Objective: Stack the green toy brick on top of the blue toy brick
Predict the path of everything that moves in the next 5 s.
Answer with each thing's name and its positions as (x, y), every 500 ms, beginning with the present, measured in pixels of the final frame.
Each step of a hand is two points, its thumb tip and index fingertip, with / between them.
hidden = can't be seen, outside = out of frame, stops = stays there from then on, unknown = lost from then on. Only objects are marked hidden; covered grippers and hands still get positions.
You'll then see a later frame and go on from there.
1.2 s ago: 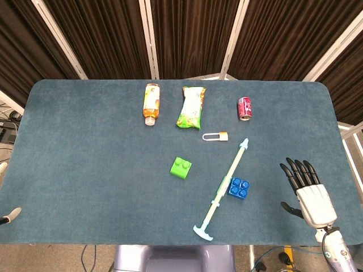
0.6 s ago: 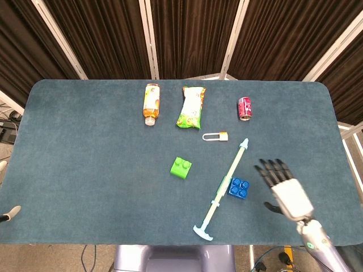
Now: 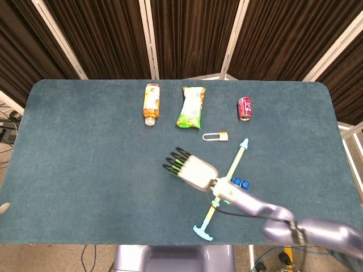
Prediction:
green toy brick: (181, 168) hidden hidden (181, 171) (177, 170) (212, 169) (243, 180) (243, 188) (241, 188) (239, 190) (239, 191)
left robot hand: (9, 204)/(0, 160) (6, 203)/(0, 159) (12, 202)/(0, 159) (14, 201)/(0, 158) (16, 202)/(2, 159) (22, 207)/(10, 162) (25, 208)/(14, 164) stops
right robot hand: (181, 178)/(163, 165) (167, 175)/(149, 165) (176, 173)/(161, 164) (179, 175)/(170, 167) (175, 173)/(166, 164) (211, 172)/(203, 161) (241, 183)/(233, 172) (240, 190)/(233, 182) (239, 191)/(231, 184) (237, 193)/(229, 186) (237, 194)/(229, 187)

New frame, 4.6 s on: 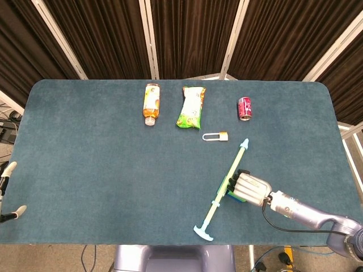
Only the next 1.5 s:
right robot hand: (237, 193)/(229, 187) (237, 194)/(229, 187) (238, 194)/(227, 185) (248, 193)/(235, 178)

